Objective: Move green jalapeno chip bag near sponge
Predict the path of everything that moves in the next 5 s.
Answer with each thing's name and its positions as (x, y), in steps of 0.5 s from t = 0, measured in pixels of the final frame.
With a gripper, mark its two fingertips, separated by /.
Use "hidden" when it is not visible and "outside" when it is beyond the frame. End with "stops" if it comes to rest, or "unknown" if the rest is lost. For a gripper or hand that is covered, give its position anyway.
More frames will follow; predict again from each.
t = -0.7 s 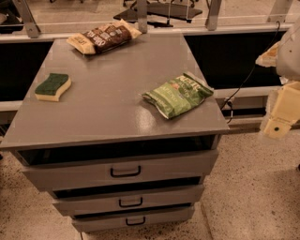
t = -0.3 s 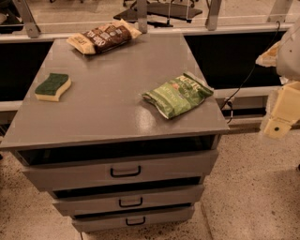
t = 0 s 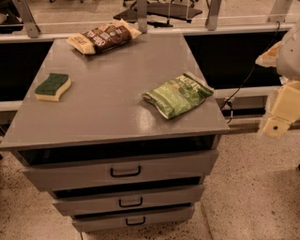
green jalapeno chip bag: (178, 95) (178, 95) (178, 95) (178, 95) (176, 93) (175, 83) (174, 74) (167, 65) (136, 61) (106, 59) (98, 63)
robot gripper: (265, 140)/(256, 62) (234, 129)/(233, 65) (208, 119)/(212, 66) (189, 109)/(194, 68) (179, 103)/(181, 78) (178, 86)/(180, 68) (178, 69)/(180, 59) (172, 55)/(173, 50) (141, 50)/(142, 46) (111, 48)/(112, 45) (102, 52)/(104, 48)

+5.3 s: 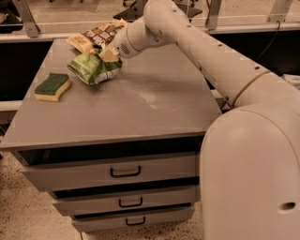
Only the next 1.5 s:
robot gripper: (99, 56)/(101, 52) (94, 61)/(99, 52) (95, 64)/(105, 43) (97, 65)/(111, 36)

